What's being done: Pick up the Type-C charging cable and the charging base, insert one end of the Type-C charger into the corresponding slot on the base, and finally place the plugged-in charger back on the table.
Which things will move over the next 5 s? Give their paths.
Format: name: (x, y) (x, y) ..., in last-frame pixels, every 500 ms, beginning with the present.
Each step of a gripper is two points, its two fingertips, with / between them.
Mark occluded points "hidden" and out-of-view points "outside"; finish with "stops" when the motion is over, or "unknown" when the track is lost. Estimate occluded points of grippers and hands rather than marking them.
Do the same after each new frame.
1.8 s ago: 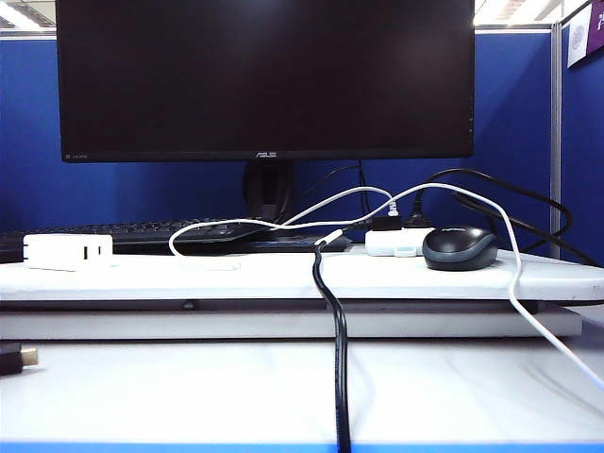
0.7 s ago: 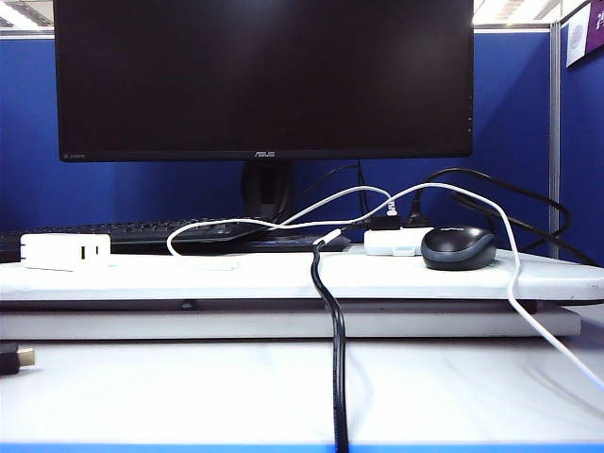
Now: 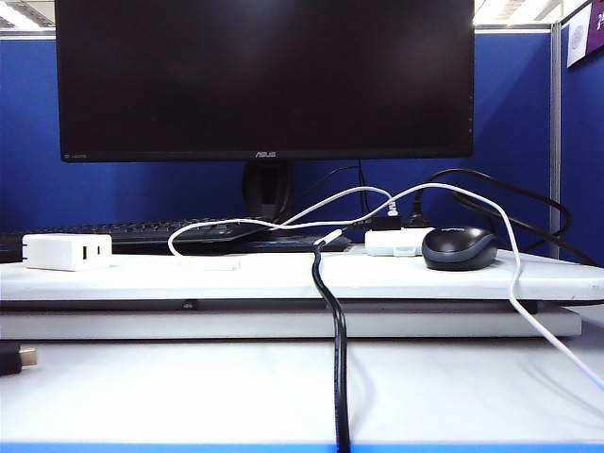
white charging base: (67, 252) (67, 252) (67, 252) (67, 252) (67, 252) (67, 252) (70, 252) (75, 252) (75, 252) (85, 253) (106, 256)
robot's left gripper: outside outside (24, 121)/(27, 122) (51, 238)/(54, 239) (65, 247)/(68, 247) (28, 238)/(31, 239) (19, 258)/(22, 259) (37, 284)/(41, 284) (19, 237)/(22, 238) (47, 258)/(50, 259) (74, 279)/(77, 280)

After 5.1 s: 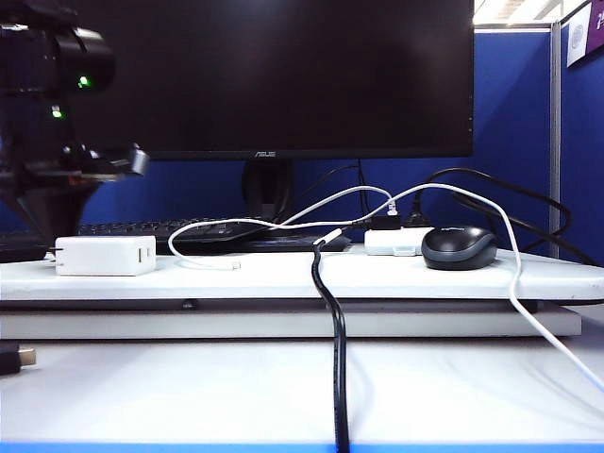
white charging base: (106, 256) (106, 256) (106, 256) (106, 256) (106, 251) (168, 142) (198, 42) (184, 2) hidden hidden hidden
robot's left gripper: (70, 271)/(73, 271) (107, 196)/(114, 200) (115, 230)/(98, 238) (122, 258)/(102, 275) (122, 280)/(106, 294) (184, 208)/(180, 205) (218, 60)/(214, 23) (209, 4)/outside outside outside outside
robot's right gripper: outside outside outside outside outside outside outside outside (265, 125)/(267, 125) (224, 180)/(226, 180) (198, 216)/(218, 207)

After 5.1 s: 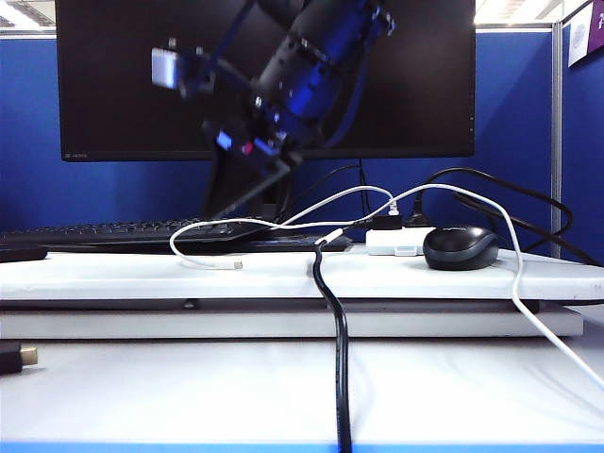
white Type-C cable: (385, 206) (385, 206) (385, 206) (385, 206) (391, 203) (346, 215) (291, 225) (202, 225) (159, 225) (160, 225) (180, 225)
robot's right gripper: (197, 224)/(218, 213) (196, 262)/(215, 250) (199, 281)/(212, 272) (208, 261)/(211, 259) (272, 56)/(276, 58) outside stops

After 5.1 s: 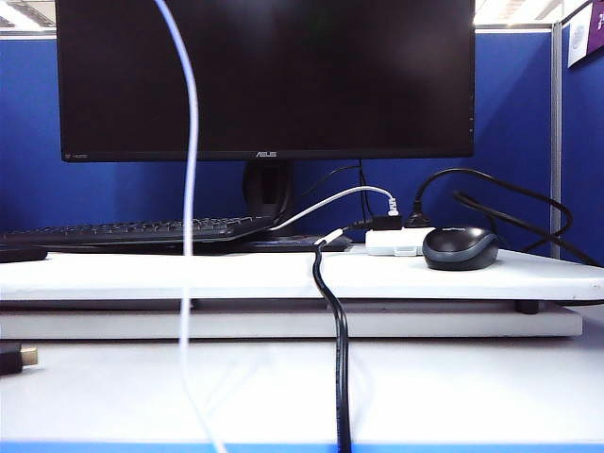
white Type-C cable: (188, 225) (196, 225) (183, 225) (186, 225) (172, 225) (178, 225) (181, 225) (168, 227) (178, 243) (145, 268) (139, 280)
robot's right gripper: outside outside outside outside outside outside outside outside (233, 101)/(238, 104) (277, 274)/(281, 274) (280, 278)/(292, 276)

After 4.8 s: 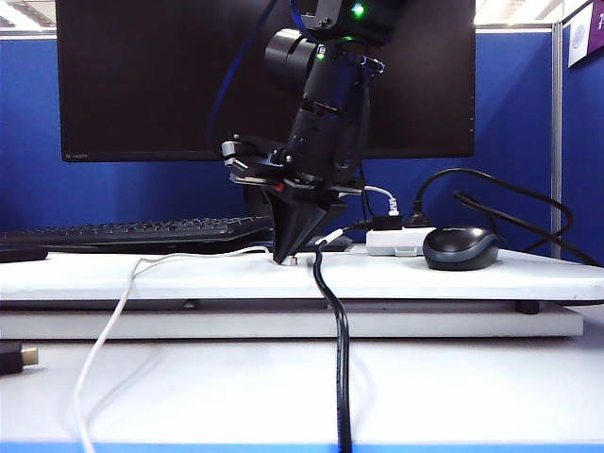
white Type-C cable: (131, 278) (148, 282) (166, 286) (125, 215) (130, 210) (186, 234) (218, 239) (215, 240) (189, 240) (168, 239) (164, 238)
robot's right gripper: (280, 276)/(284, 276) (284, 279)/(295, 276) (300, 276)/(304, 274) (214, 103)/(218, 108) outside outside stops

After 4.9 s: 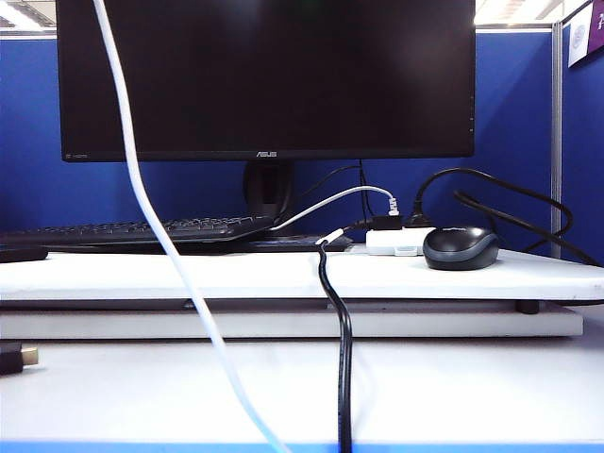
white Type-C cable: (162, 238) (175, 236) (172, 236) (166, 237) (152, 236) (142, 235) (143, 233) (143, 231) (145, 230) (151, 230) (152, 229)

